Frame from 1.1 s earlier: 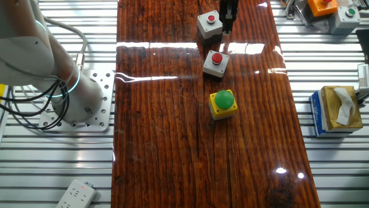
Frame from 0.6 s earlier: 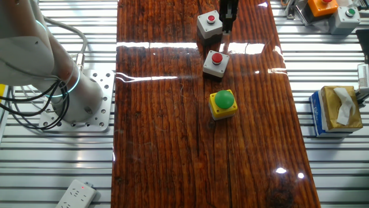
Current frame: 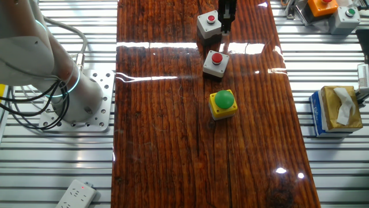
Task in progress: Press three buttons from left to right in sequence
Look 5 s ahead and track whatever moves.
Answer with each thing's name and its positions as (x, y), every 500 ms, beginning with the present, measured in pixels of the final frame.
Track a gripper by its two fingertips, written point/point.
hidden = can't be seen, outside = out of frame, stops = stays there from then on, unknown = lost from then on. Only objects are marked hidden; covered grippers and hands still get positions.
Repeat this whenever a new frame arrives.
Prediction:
gripper: (226, 19)/(225, 34) (225, 19)/(227, 33) (224, 19)/(227, 33) (223, 19)/(227, 33) (216, 19)/(219, 33) (214, 17)/(216, 31) (214, 16)/(216, 30) (213, 16)/(214, 30) (212, 18)/(214, 31) stops

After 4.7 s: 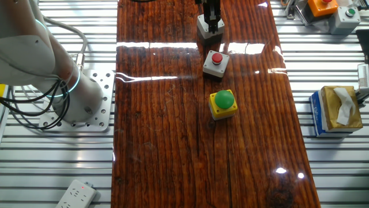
gripper: (212, 20)/(213, 34) (212, 20)/(213, 34) (211, 20)/(213, 34) (212, 20)/(213, 34) (212, 20)/(214, 34) (212, 20)/(213, 34) (212, 20)/(214, 33) (214, 13)/(216, 28) (218, 4)/(219, 16) (221, 3)/(223, 11) (222, 10)/(222, 10)

